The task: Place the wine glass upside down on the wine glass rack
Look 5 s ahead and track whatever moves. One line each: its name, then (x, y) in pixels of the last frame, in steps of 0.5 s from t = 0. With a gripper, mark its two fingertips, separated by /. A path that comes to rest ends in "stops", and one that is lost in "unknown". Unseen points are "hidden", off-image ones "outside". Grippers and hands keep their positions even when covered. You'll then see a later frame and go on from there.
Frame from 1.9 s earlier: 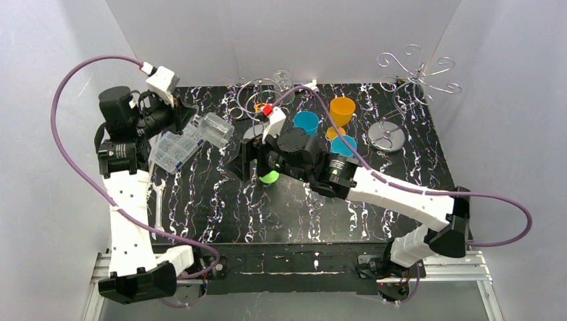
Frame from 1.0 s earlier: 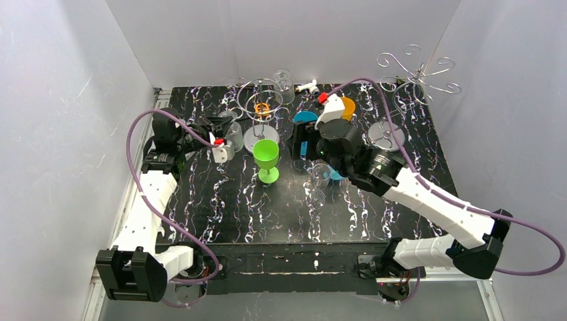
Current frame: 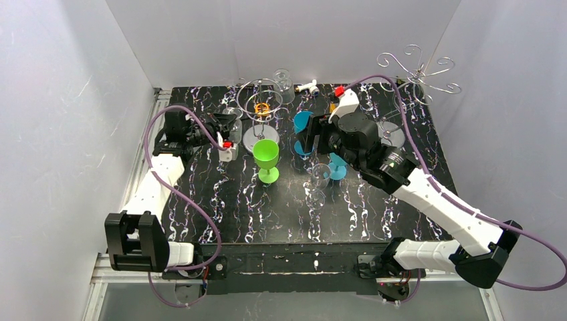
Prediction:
clear ribbed wine glass: (232, 127) (233, 123) (233, 122) (236, 124) (237, 125) (238, 126) (238, 127) (238, 128) (238, 131) (242, 131) (244, 130)
robot's left gripper: (237, 117)/(237, 118) (236, 110)/(236, 112) (238, 109)/(238, 111) (241, 110)/(241, 116) (241, 107)/(241, 116) (241, 106)/(240, 121) (243, 100)/(241, 119) (247, 104)/(243, 125) (247, 107)/(241, 129) stops
robot's right gripper: (298, 133)/(320, 130) (298, 131)/(318, 128) (299, 134)/(317, 131) (299, 135)/(316, 132) (299, 135)/(315, 132) (298, 135)/(315, 132) (299, 135)/(315, 132) (298, 135)/(314, 133) (287, 133)/(304, 131) (262, 123)/(278, 120) (255, 111)/(271, 109)

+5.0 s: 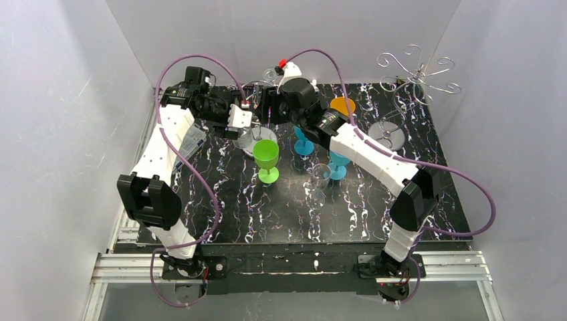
robot's left gripper: (244, 107)/(240, 133) (231, 95)/(236, 126) (200, 80)/(224, 99) (194, 91)/(221, 101) stops
robot's right gripper: (255, 111)/(271, 108) (276, 96)/(293, 94) (258, 76)/(273, 72) (249, 96)/(261, 90) (248, 91)/(259, 87) (250, 91)/(254, 89) stops

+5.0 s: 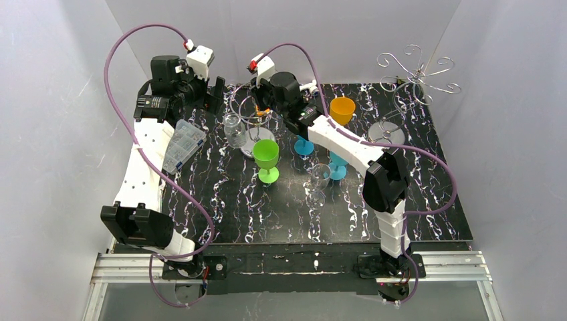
robot's right gripper: (252, 90)/(252, 90) (253, 89)/(253, 89) (255, 90)/(257, 89) (264, 89)/(264, 89) (259, 76)/(280, 64) (292, 58)/(321, 51) (379, 48)/(409, 56) (380, 72)/(405, 80) (375, 82)/(400, 90) (382, 75)/(404, 84) (376, 75)/(389, 81)

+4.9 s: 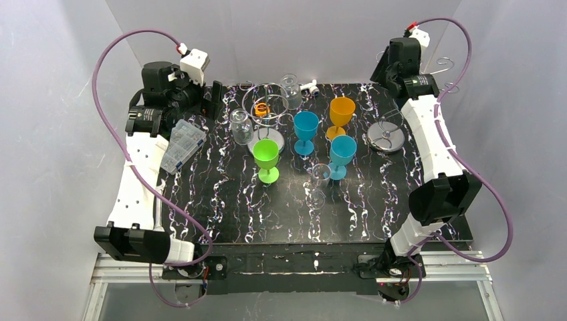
clear champagne flute: (319, 184) (319, 184) (319, 184) (319, 184) (319, 184) (319, 184) (319, 184) (317, 182) (317, 160) (313, 117) (302, 93)
tall scrolled wire rack: (407, 98) (395, 96) (392, 98) stops
robot's left gripper: (196, 93)/(224, 104) (195, 92)/(223, 103) (195, 92)/(222, 103) (196, 92)/(223, 103) (196, 94)/(224, 105) (195, 96)/(223, 107) (195, 97)/(223, 109) (197, 103)/(224, 116) (207, 103)/(232, 115) (215, 94)/(237, 100) (233, 81)/(244, 83)
robot's right gripper: (378, 74)/(392, 80) (365, 77)/(378, 81) (361, 80)/(375, 84) (364, 71)/(386, 77) (345, 82)/(366, 85) (319, 162)/(333, 159) (325, 173)/(334, 171) (328, 173)/(328, 173) (335, 145)/(335, 145) (344, 111)/(344, 111) (336, 93)/(336, 93)

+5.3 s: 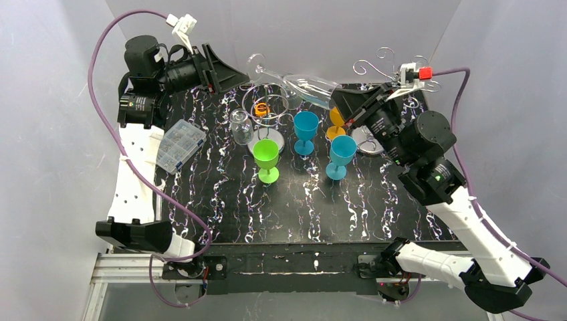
clear champagne flute: (298, 82) (293, 82) (290, 85) (285, 94) (280, 114) (277, 118) (276, 118) (351, 109) (383, 122) (389, 117) (383, 111)
robot's left gripper: (238, 76)/(249, 77) (248, 71)/(250, 72) (250, 61)/(251, 62) (250, 55)/(251, 57) (257, 80)/(258, 83) (256, 84)/(256, 86) (255, 81)/(256, 83) (236, 62)/(256, 97) (229, 78)/(251, 103) stops
robot's right gripper: (331, 88)/(331, 88) (323, 89)/(323, 89) (312, 98)/(323, 98) (314, 151)/(334, 140) (295, 142)/(312, 125) (280, 149)/(292, 134) (275, 151)/(284, 140) (334, 140)/(351, 135) (367, 151)/(387, 153) (373, 140)/(391, 144) (366, 133)/(383, 136)

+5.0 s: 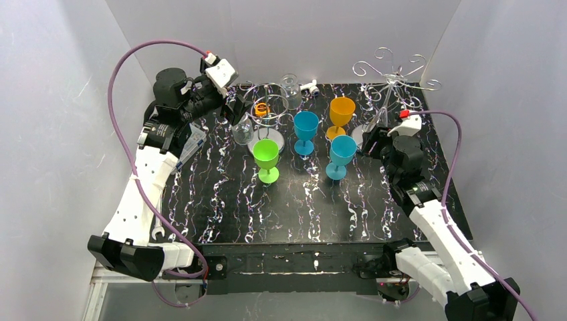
clear champagne flute: (383, 111) (377, 109) (371, 107) (367, 108) (369, 111) stops
robot's right gripper: (366, 133)/(383, 135) (363, 128)/(379, 131) (359, 125)/(375, 127) (354, 127)/(370, 128) (353, 132)/(369, 131) (355, 136)/(371, 135) (358, 141)/(374, 141) (356, 143)/(372, 143) (355, 142)/(380, 143) (361, 133)/(387, 135) (356, 143)/(378, 144)

